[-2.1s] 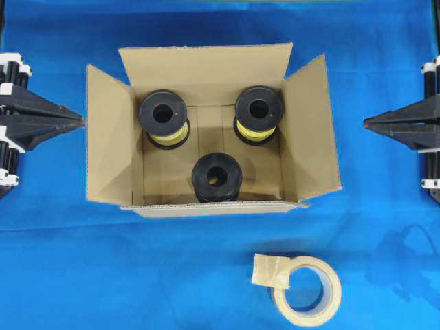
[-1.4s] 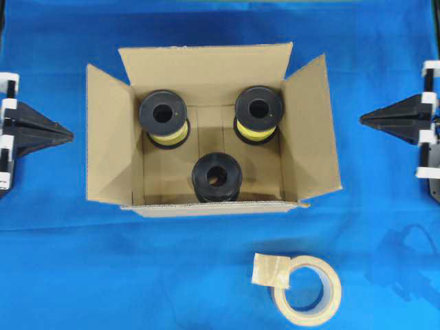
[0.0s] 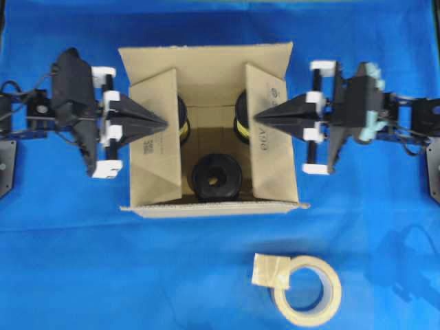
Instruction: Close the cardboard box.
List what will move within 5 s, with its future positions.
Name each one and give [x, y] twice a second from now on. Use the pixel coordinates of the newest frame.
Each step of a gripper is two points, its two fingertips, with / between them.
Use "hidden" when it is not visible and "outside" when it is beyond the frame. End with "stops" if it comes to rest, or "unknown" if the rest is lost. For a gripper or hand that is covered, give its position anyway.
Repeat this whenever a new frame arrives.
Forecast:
cardboard box: [211, 131] [211, 131] [211, 126] [210, 120] stops
robot's left gripper: [166, 124]/[166, 127] [186, 131]/[186, 134] [214, 120]/[214, 122] [237, 78]/[238, 81] [239, 83]/[239, 86] [239, 84]/[240, 87] [236, 83]/[237, 86] stops
robot's right gripper: [258, 121]/[258, 115] [239, 131]/[239, 126] [239, 132]/[240, 127] [239, 133]/[240, 129] [239, 134]/[240, 129] [240, 132]/[240, 127] [277, 152]/[276, 146] [310, 251]/[307, 244] [295, 222]/[293, 216] [280, 168]/[279, 163] [275, 170]/[275, 165]

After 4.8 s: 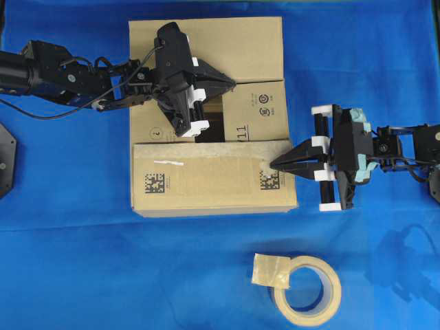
cardboard box: [210, 117] [210, 117] [210, 117] [210, 117] [210, 121] [211, 136] [212, 144] stops
robot's left gripper: [235, 84]/[236, 87] [242, 80]/[242, 83] [223, 4]/[224, 7] outside [207, 6]/[208, 9] [214, 57]/[215, 60] [200, 116]/[201, 119] [187, 137]/[188, 140] [186, 138]/[187, 140] [183, 145]/[183, 148] [156, 140]/[156, 143]
robot's right gripper: [276, 170]/[276, 165] [273, 170]/[273, 164] [272, 169]/[272, 164] [271, 168]/[271, 163] [271, 166]/[271, 161] [271, 164]/[271, 159] [271, 162]/[271, 156] [271, 149]/[271, 144] [270, 141]/[270, 136] stops

